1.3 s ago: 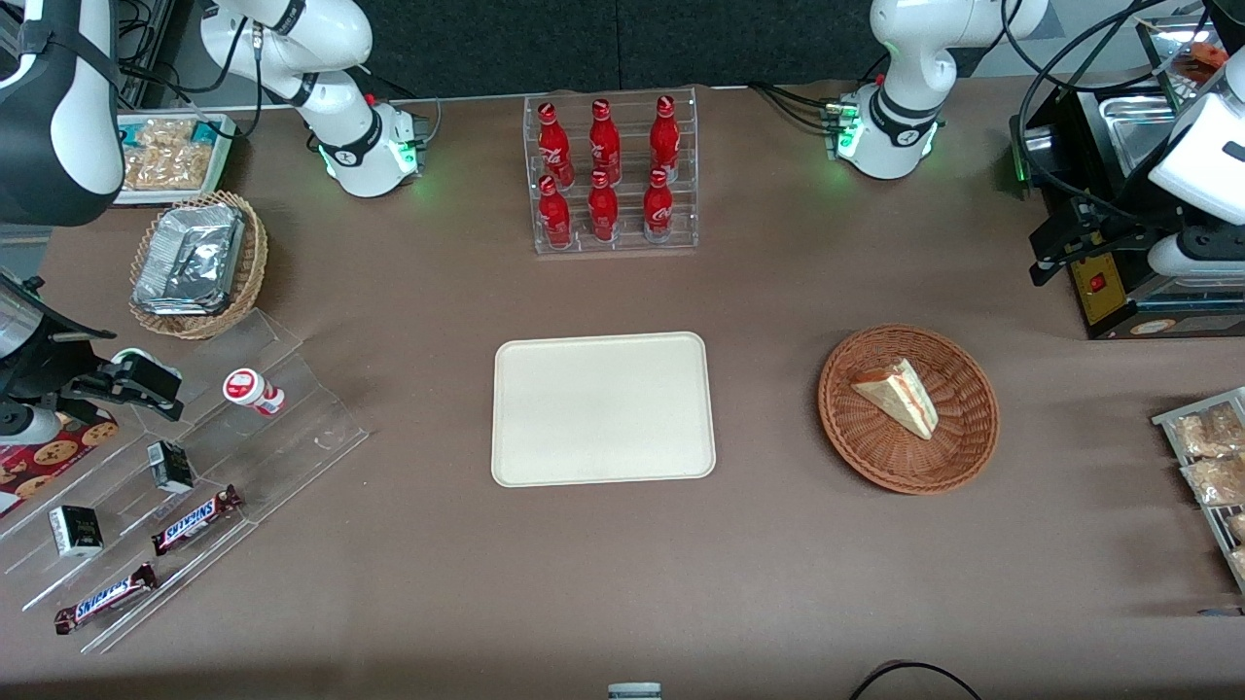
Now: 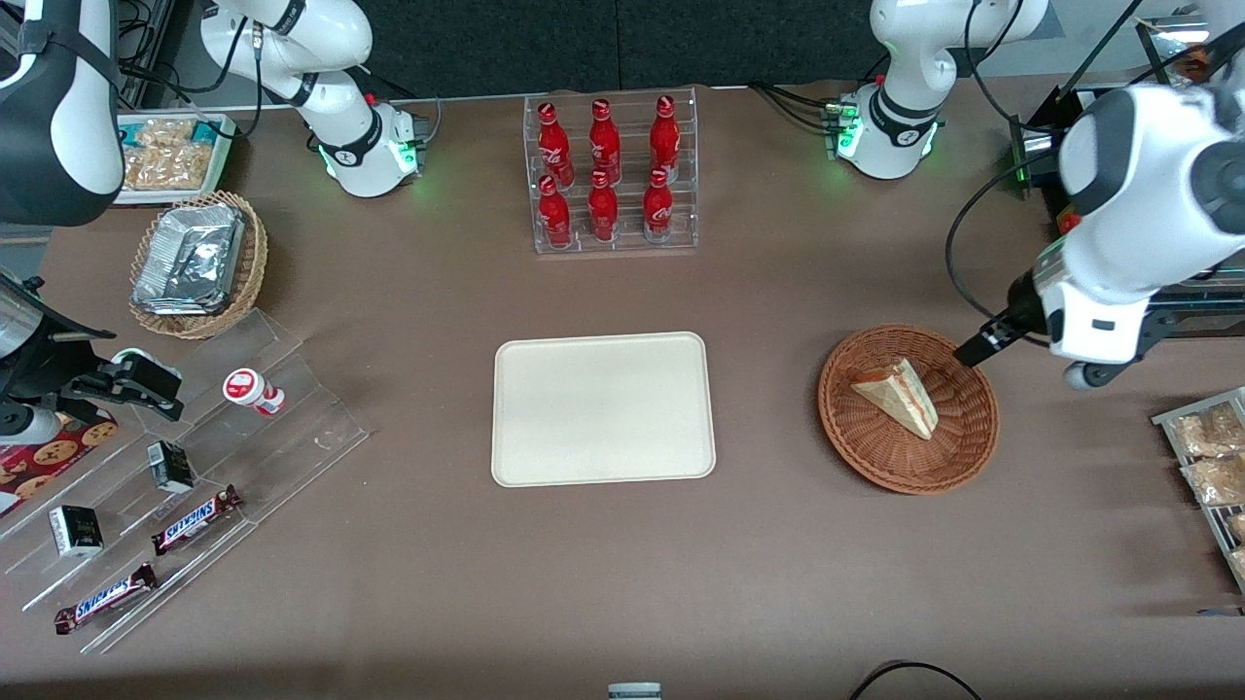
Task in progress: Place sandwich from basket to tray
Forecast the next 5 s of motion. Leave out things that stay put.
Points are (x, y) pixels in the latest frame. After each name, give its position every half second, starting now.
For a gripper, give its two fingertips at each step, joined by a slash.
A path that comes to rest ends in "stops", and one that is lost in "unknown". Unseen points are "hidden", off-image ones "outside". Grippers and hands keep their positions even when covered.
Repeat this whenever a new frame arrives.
triangular sandwich: (899, 397) (899, 397) (899, 397) (899, 397) (899, 397) (900, 401) (876, 399) (774, 391) (666, 396) (607, 407) (609, 417)
gripper: (962, 358)/(1009, 320) (930, 384)/(965, 342) (897, 392)/(926, 351) (882, 398)/(910, 359) (879, 401)/(904, 363) (884, 393)/(894, 378) (871, 380)/(879, 372) (756, 353)/(767, 349) (650, 352)/(662, 351) (605, 368)/(616, 367) (608, 392)/(617, 391)

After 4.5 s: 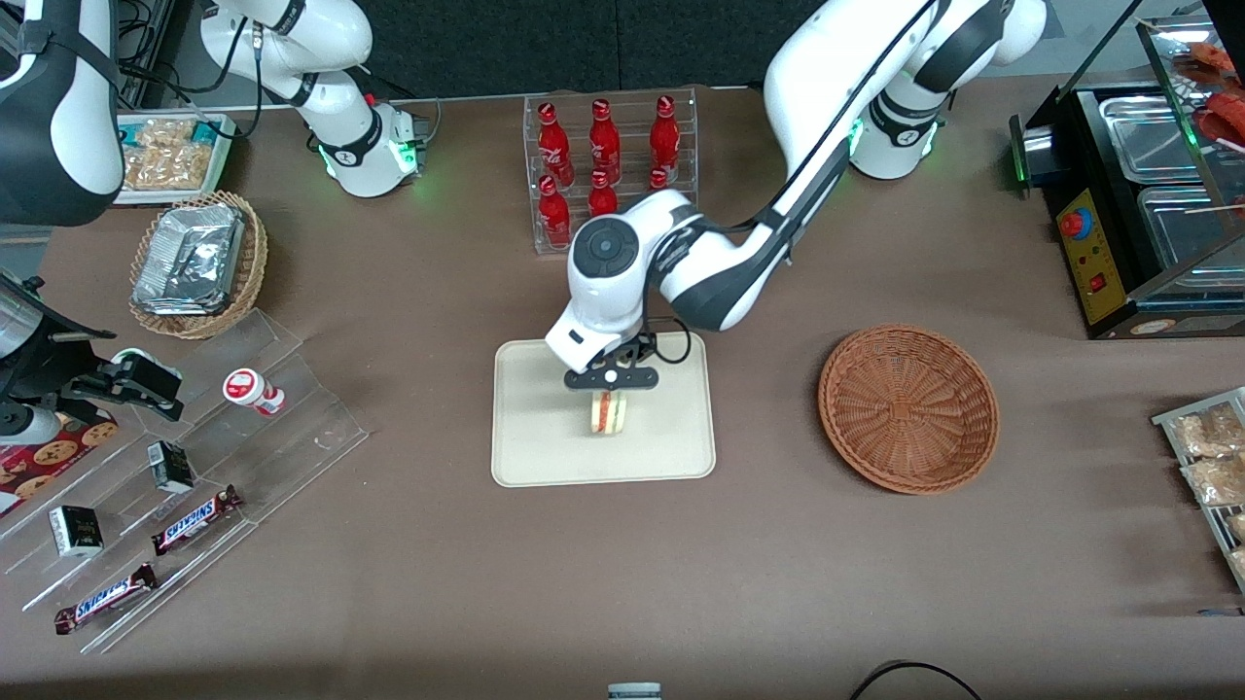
gripper: (607, 366)/(618, 366) (608, 391)/(617, 391) (597, 392)/(617, 390) (589, 409)/(643, 402) (674, 410)/(735, 404) (806, 376)/(866, 372) (924, 328)/(989, 316) (980, 297)/(1056, 290) (1012, 295)/(1092, 294) (1019, 302)/(1103, 302) (1027, 301)/(1111, 299)

